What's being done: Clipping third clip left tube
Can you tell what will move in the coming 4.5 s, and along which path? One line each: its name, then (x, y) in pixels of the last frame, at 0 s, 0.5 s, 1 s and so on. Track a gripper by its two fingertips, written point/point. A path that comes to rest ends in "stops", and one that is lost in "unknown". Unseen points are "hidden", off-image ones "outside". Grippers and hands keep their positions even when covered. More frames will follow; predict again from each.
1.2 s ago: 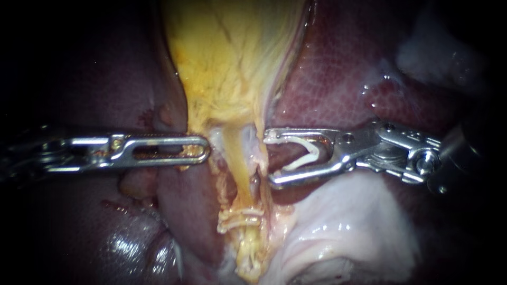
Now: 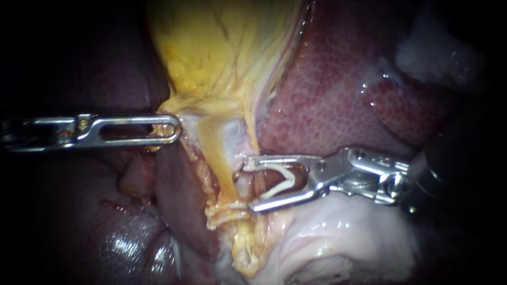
white surgical clip: (274, 180) (263, 186) (249, 192) (237, 199) (227, 206) (231, 203) (233, 196) (223, 190) (223, 182) (225, 184)
right gripper: (245, 162)/(250, 208) (237, 168)/(242, 212) (229, 175)/(226, 218) (215, 183)/(214, 225) (199, 191)/(203, 233) (202, 187)/(210, 228) (204, 181)/(213, 221) (192, 177)/(200, 215) (194, 173)/(199, 200) (199, 183)/(200, 191)

